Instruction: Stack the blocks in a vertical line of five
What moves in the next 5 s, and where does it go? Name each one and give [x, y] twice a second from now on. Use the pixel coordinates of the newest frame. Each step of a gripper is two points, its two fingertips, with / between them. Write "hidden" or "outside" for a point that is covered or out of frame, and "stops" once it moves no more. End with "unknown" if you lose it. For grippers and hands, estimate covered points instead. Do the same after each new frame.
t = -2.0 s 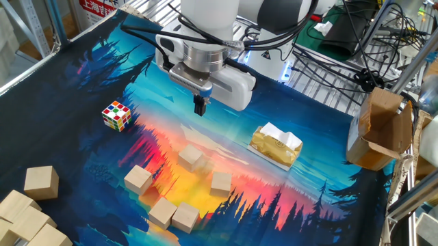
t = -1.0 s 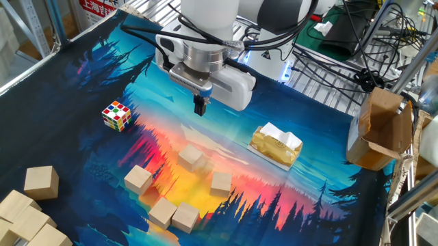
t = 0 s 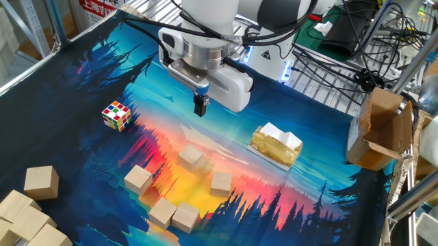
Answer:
gripper: [199, 114]/[199, 114] [200, 114]/[200, 114] [200, 114]/[200, 114] [197, 116]/[197, 116] [194, 119]/[194, 119] [183, 131]/[183, 131] [176, 141]/[176, 141] [173, 144]/[173, 144] [166, 150]/[166, 150] stops

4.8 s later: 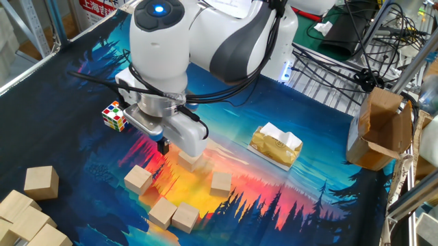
gripper: [163, 152]/[163, 152] [164, 151]/[164, 151] [164, 151]/[164, 151] [164, 150]/[164, 150] [162, 150]/[162, 150] [154, 158]/[154, 158] [154, 158]/[154, 158] [154, 158]/[154, 158] [135, 153]/[164, 172] [130, 163]/[158, 180] [126, 169]/[154, 185]

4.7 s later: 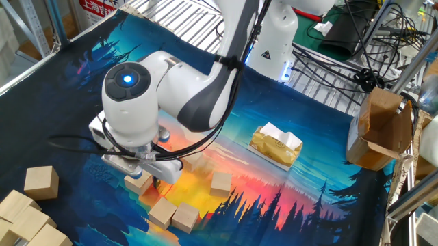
gripper: [127, 169]/[155, 185] [127, 169]/[155, 184] [125, 168]/[153, 182] [125, 168]/[153, 182] [126, 170]/[153, 184] [127, 172]/[153, 185] [127, 172]/[153, 186] [127, 173]/[154, 186] [127, 173]/[154, 186] [127, 173]/[154, 186] [133, 175]/[148, 183]

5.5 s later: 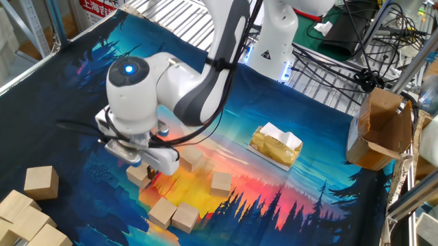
light wooden cube: [140, 174] [150, 167] [169, 162] [181, 157] [187, 154] [188, 153] [188, 153] [188, 153] [189, 152] [191, 148] [188, 146]
gripper: [135, 169]/[149, 177] [143, 162]/[157, 172] [157, 158]/[171, 168] [174, 152]/[187, 162] [179, 149]/[193, 159] [183, 147]/[197, 156] [183, 147]/[197, 156] [183, 146]/[197, 156] [183, 146]/[197, 156] [186, 143]/[200, 152] [182, 140]/[196, 149]

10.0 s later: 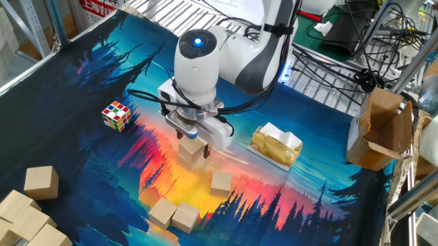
gripper: [181, 139]/[205, 156] [178, 140]/[201, 158] [174, 142]/[193, 165] [174, 142]/[188, 168] [176, 143]/[183, 171] [178, 146]/[179, 175] [181, 154]/[174, 182] [181, 164]/[171, 193] [179, 169]/[167, 197] [176, 172]/[164, 201] [176, 173]/[164, 203]

